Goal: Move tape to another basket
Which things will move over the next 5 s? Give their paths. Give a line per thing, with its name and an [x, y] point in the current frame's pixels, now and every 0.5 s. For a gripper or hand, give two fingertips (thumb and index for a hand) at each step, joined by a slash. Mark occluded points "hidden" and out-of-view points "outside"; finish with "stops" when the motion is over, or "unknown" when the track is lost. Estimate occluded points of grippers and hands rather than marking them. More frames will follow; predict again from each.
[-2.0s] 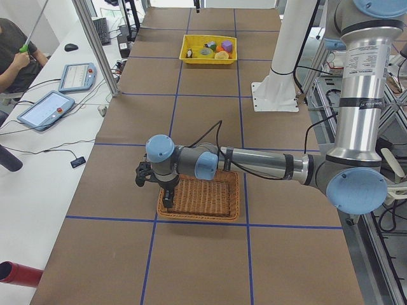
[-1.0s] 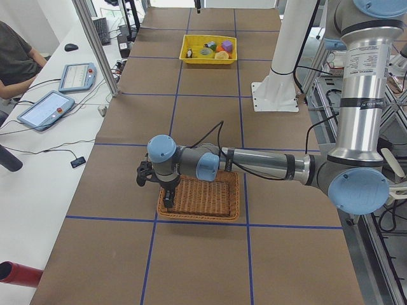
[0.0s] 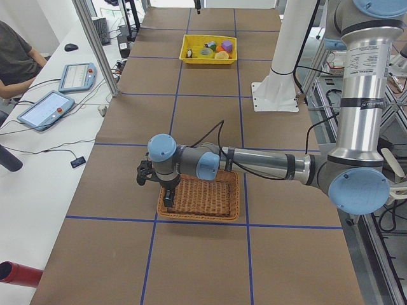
yellow tape roll: [205, 53] [205, 53] [205, 53] [205, 53] [205, 53] [205, 53] [205, 53] [205, 53] [205, 53] [201, 46] [199, 38]
hand on the right: outside outside outside [61, 47]/[66, 43] [71, 49]/[77, 43] stops
robot's left gripper: [171, 203]/[175, 183] [171, 203]/[175, 183] [171, 203]/[175, 182] [172, 200]/[176, 180] [175, 199]/[179, 179] [175, 199]/[179, 178] [176, 199]/[180, 178] [177, 199]/[180, 179] [177, 199]/[180, 178] [177, 194]/[181, 173] [178, 170]/[183, 150]
robot's right gripper: [198, 15]/[196, 10] [197, 16]/[194, 11] [198, 22]/[194, 19] [199, 31]/[194, 28] [199, 46]/[194, 42] [200, 53]/[196, 49] [201, 53]/[198, 50] [202, 53]/[199, 50] [201, 52]/[200, 50] [198, 44]/[198, 43] [199, 39]/[199, 39]

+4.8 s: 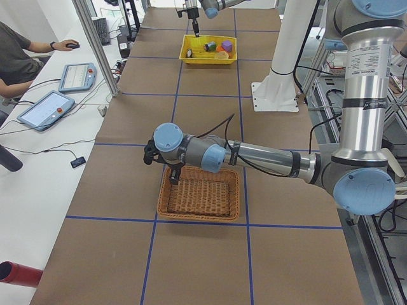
yellow tape roll: [199, 41] [199, 35] [199, 30] [198, 25] [190, 25] [181, 26] [176, 29] [177, 37] [178, 41] [179, 44] [179, 44]
hand on the right: [72, 50]/[79, 43] [72, 50]/[79, 43] [72, 50]/[79, 43] [72, 50]/[79, 43] [72, 50]/[79, 43] [72, 50]/[79, 43] [72, 50]/[79, 43] [72, 50]/[79, 43] [61, 51]/[66, 45] [53, 51]/[57, 46] outside
robot's left gripper: [178, 183]/[182, 162] [180, 152]/[185, 133] [183, 109]/[186, 91] [185, 84]/[187, 66] [181, 76]/[180, 58] [181, 61]/[177, 43] [179, 55]/[174, 37] [178, 53]/[173, 36] [183, 50]/[177, 34] [184, 47]/[179, 31] [182, 42]/[180, 34]
robot's right gripper: [197, 41]/[197, 40] [202, 36]/[202, 37] [205, 29]/[205, 30] [199, 29]/[199, 31] [191, 26]/[192, 29] [183, 28]/[184, 31] [178, 37]/[178, 40] [179, 46]/[179, 49] [182, 51]/[182, 54] [184, 53]/[184, 56] [185, 53]/[185, 57]

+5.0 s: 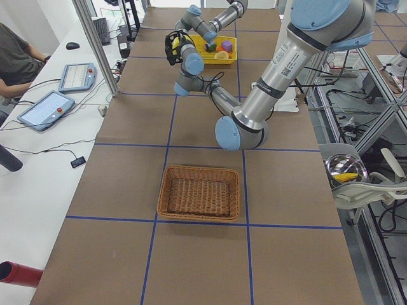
yellow tape roll: [179, 44] [180, 46] [182, 49] [176, 62] [163, 88] [161, 117] [162, 147] [163, 177] [179, 181] [195, 178] [196, 182]
robot's left gripper: [182, 41]/[180, 34] [182, 40]/[181, 36] [183, 43]/[182, 39] [179, 52]/[178, 48] [162, 81]/[162, 77] [153, 120]/[153, 115] [155, 154]/[156, 150] [162, 174]/[162, 169] [182, 175]/[182, 170] [195, 173]/[194, 169] [197, 181]/[197, 177]
robot's right gripper: [185, 53]/[185, 57] [184, 52]/[186, 57] [183, 45]/[186, 59] [183, 37]/[186, 51] [185, 28]/[185, 39] [185, 21]/[185, 28] [187, 19]/[189, 23] [189, 18]/[190, 18] [188, 18]/[189, 17] stops

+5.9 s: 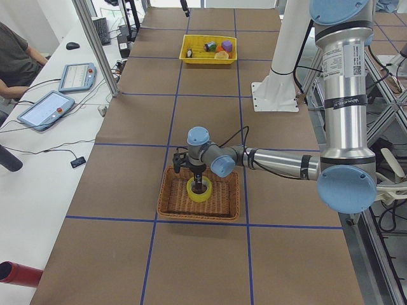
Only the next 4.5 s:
robot's left gripper: [198, 187]/[197, 177] [196, 179]/[196, 163] [183, 181]/[189, 164] [173, 186]/[180, 168] [160, 188]/[167, 168] [159, 187]/[166, 167] [160, 186]/[167, 166] stops
robot's right gripper: [188, 17]/[188, 15] [188, 17]/[188, 14] [189, 12]/[188, 8] [197, 8]/[196, 3] [201, 10]/[199, 5] stops

